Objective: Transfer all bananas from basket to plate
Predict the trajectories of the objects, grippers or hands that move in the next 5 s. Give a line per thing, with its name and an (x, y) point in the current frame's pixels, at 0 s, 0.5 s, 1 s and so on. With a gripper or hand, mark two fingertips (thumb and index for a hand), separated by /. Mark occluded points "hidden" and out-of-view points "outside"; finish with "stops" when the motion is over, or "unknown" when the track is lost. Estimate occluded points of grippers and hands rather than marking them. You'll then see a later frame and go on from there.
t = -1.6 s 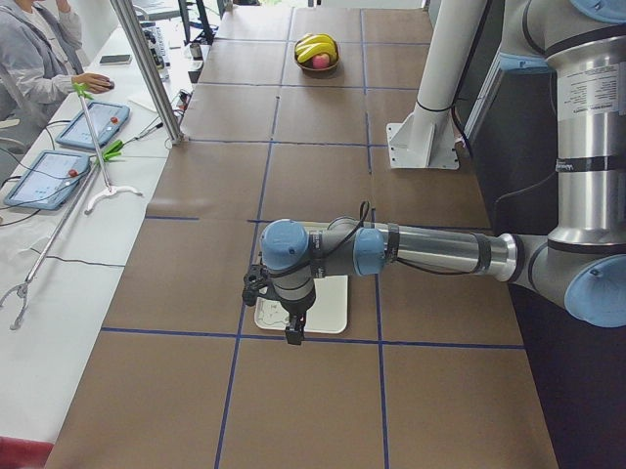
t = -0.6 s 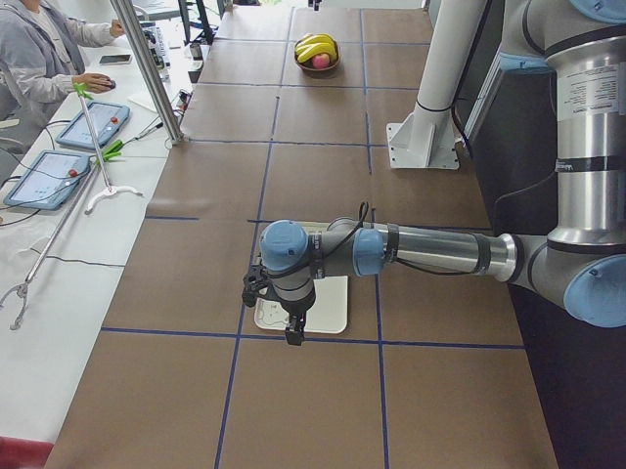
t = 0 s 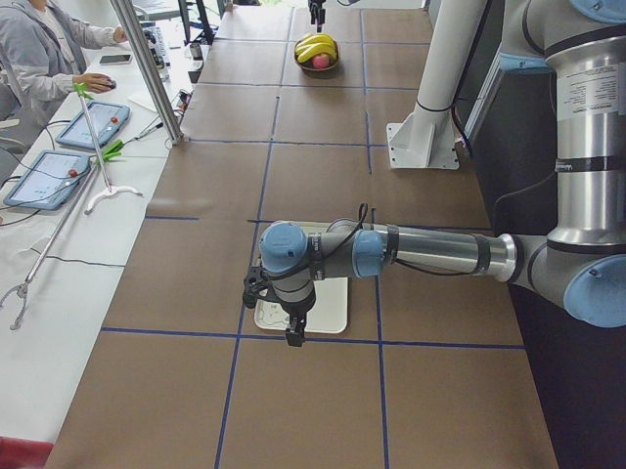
yellow banana: (317, 50) (317, 50) (316, 50) (316, 51) (315, 49) (315, 47) (308, 45) (300, 47) (292, 65) (293, 78) (295, 89)
robot's left gripper: (301, 339)/(308, 304) (302, 340)/(309, 304) (302, 340)/(309, 305) (302, 340)/(309, 305) (302, 340)/(309, 305) (302, 339)/(309, 304) (297, 335)/(305, 300) (265, 313)/(281, 282) (251, 280)/(264, 249) (261, 231)/(266, 202) (279, 175)/(276, 149)
robot's right gripper: (320, 31)/(314, 24) (326, 43)/(320, 35) (331, 52)/(325, 42) (333, 54)/(327, 45) (331, 54)/(329, 50) (330, 51)/(328, 47) (324, 44)/(322, 42) (311, 53)/(309, 51) (309, 71)/(308, 69) (312, 85)/(311, 84) (314, 96)/(313, 94)

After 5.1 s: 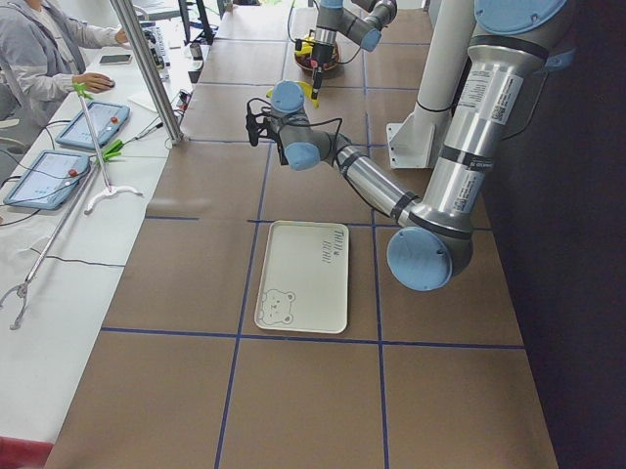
yellow banana: (295, 91) (297, 95) (297, 98) (298, 98) (298, 99) (298, 99) (298, 100) (297, 105) (293, 127) (291, 172) (290, 222)
robot's left gripper: (281, 164)/(278, 138) (288, 121)/(279, 96) (294, 112)/(286, 88) (299, 109)/(291, 86) (298, 109)/(291, 90) (297, 108)/(292, 92) (295, 106)/(292, 96) (294, 109)/(291, 99) (286, 136)/(282, 127) (278, 180)/(272, 172) (284, 237)/(279, 228)
robot's right gripper: (314, 98)/(313, 96) (315, 105)/(315, 104) (320, 109)/(319, 108) (320, 109)/(320, 108) (322, 109)/(321, 108) (323, 110)/(323, 109) (324, 111)/(323, 109) (323, 106)/(322, 103) (317, 100)/(317, 97) (308, 92)/(309, 87) (308, 79)/(309, 69)

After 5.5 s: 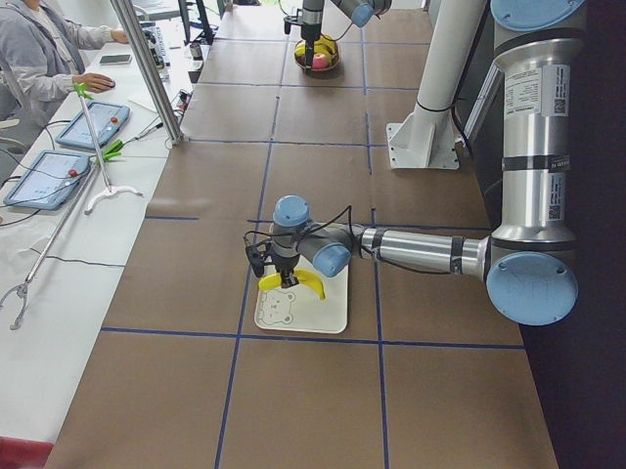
yellow banana: (292, 280) (291, 299) (289, 304) stops
robot's left gripper: (285, 290)/(281, 281) (283, 307)/(279, 298) (280, 313)/(275, 295) (275, 292)/(270, 263) (270, 255)/(269, 225) (272, 252)/(272, 222) stops
robot's right gripper: (308, 72)/(308, 61) (309, 72)/(308, 61) (309, 72)/(309, 61) (313, 66)/(312, 55) (317, 51)/(314, 40) (322, 39)/(316, 28) (325, 39)/(319, 27) (324, 39)/(320, 27) (327, 44)/(323, 32) (328, 45)/(324, 33) (329, 47)/(325, 37)

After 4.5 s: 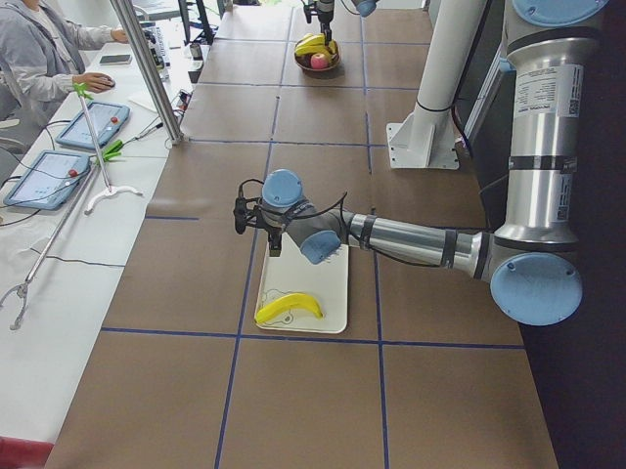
yellow banana: (315, 41) (315, 42) (316, 44) (316, 42) (316, 40) (307, 48) (299, 57) (299, 75) (298, 89) (297, 94) (297, 98)
robot's left gripper: (273, 250)/(273, 220) (274, 250)/(273, 221) (274, 251)/(274, 221) (275, 250)/(274, 221) (275, 250)/(274, 221) (270, 238)/(271, 209) (260, 207)/(258, 179) (264, 167)/(257, 140) (273, 133)/(260, 108) (285, 115)/(272, 92) (287, 118)/(274, 95)
robot's right gripper: (328, 45)/(325, 34) (329, 47)/(325, 37) (328, 46)/(326, 41) (328, 41)/(326, 36) (327, 34)/(325, 29) (316, 43)/(314, 39) (312, 64)/(310, 60) (313, 90)/(312, 87) (309, 104)/(310, 102) (311, 113)/(312, 111) (314, 116)/(315, 114)

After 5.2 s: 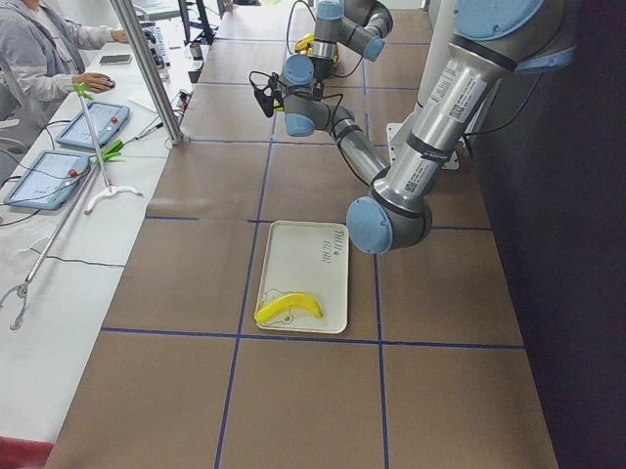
yellow banana: (296, 101) (296, 102) (296, 109) (295, 117) (291, 149) (286, 196) (282, 242) (288, 276) (288, 284) stops
robot's left gripper: (289, 119)/(276, 97) (287, 115)/(280, 102) (288, 113)/(283, 104) (286, 121)/(282, 113) (272, 148)/(267, 140) (265, 199)/(259, 192) (271, 256)/(265, 248) (271, 288)/(266, 280) (269, 294)/(258, 273) (263, 255)/(251, 226) (263, 242)/(253, 213)
robot's right gripper: (314, 116)/(315, 114) (315, 116)/(315, 114) (314, 116)/(315, 113) (313, 108)/(314, 104) (307, 87)/(308, 84) (299, 80)/(299, 73) (297, 65)/(295, 56) (300, 50)/(296, 40) (300, 47)/(296, 37) (305, 37)/(298, 28) (314, 32)/(308, 22)

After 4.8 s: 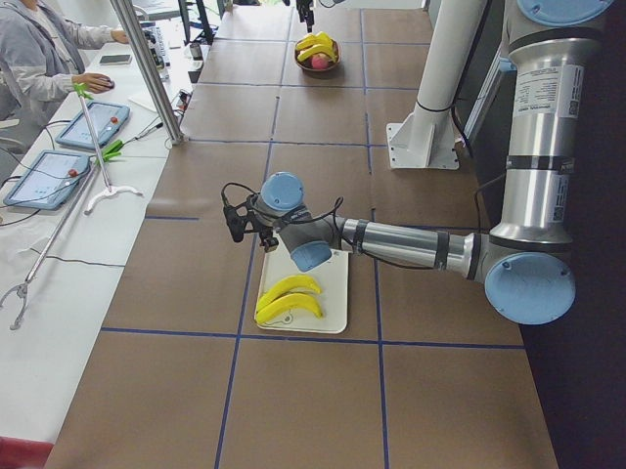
yellow banana: (317, 51) (317, 51) (317, 51) (317, 51) (316, 50) (316, 50) (315, 49) (312, 47) (308, 44) (305, 57) (302, 74)
hand on the right: (128, 39)/(133, 37) (128, 39)/(133, 37) (115, 32)/(119, 30) (70, 10)/(74, 9) (53, 1)/(57, 0) (53, 1)/(57, 0) (53, 1)/(57, 0) (55, 1)/(59, 0) (58, 2)/(62, 0) (77, 14)/(81, 12) (100, 30)/(104, 26)
robot's left gripper: (263, 244)/(253, 215) (264, 241)/(254, 212) (268, 241)/(258, 212) (269, 241)/(259, 213) (269, 242)/(260, 213) (270, 242)/(260, 213) (271, 242)/(261, 214) (272, 242)/(262, 214) (276, 223)/(270, 195) (277, 185)/(272, 158) (276, 146)/(268, 120)
robot's right gripper: (311, 32)/(304, 22) (318, 40)/(313, 31) (325, 50)/(322, 41) (329, 54)/(325, 45) (329, 54)/(325, 46) (328, 54)/(326, 46) (327, 53)/(325, 48) (327, 46)/(325, 42) (318, 49)/(316, 46) (312, 67)/(311, 65) (315, 79)/(314, 77)

